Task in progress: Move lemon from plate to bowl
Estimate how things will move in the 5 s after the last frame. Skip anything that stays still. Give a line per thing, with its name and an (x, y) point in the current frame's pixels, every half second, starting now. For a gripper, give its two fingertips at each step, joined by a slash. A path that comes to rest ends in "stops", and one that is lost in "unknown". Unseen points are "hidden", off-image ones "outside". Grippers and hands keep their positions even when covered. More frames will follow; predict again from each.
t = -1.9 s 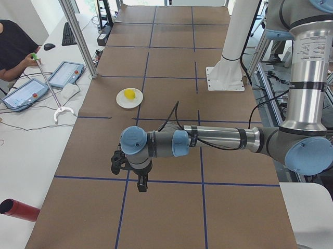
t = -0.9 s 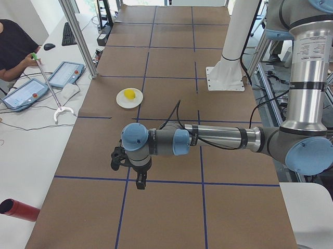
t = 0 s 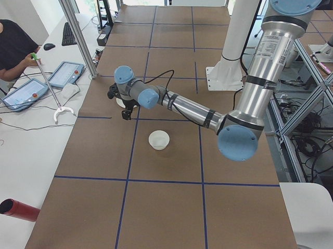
yellow lemon: hidden (130, 94) (130, 94) (130, 94) (130, 94) (130, 94) (130, 94) (130, 94) (135, 95) (140, 96) (146, 99)
robot's left gripper: (129, 117)/(137, 105) (121, 103)/(130, 95) (122, 97)/(130, 89) (125, 95)/(133, 88) (127, 96)/(135, 89) (126, 98)/(134, 91) (126, 99)/(134, 91) (124, 99)/(132, 92) (125, 98)/(131, 93) (126, 91)/(131, 85) (140, 102)/(145, 95)

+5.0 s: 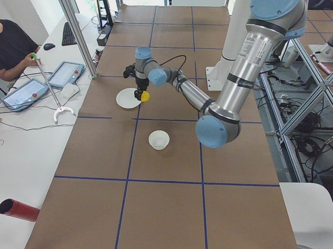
yellow lemon: (144, 96) (161, 124) (162, 131) (162, 136) (161, 138) (160, 140) (160, 140) (160, 140) (160, 140) hidden hidden
robot's left gripper: (138, 99)/(143, 93) (157, 128)/(160, 120) (159, 138)/(162, 131) (158, 141)/(161, 133) (157, 142)/(160, 134) (156, 144)/(159, 136) (153, 144)/(157, 133) (145, 144)/(150, 133) (134, 171)/(141, 156) (145, 186)/(147, 165) (149, 191)/(151, 171)

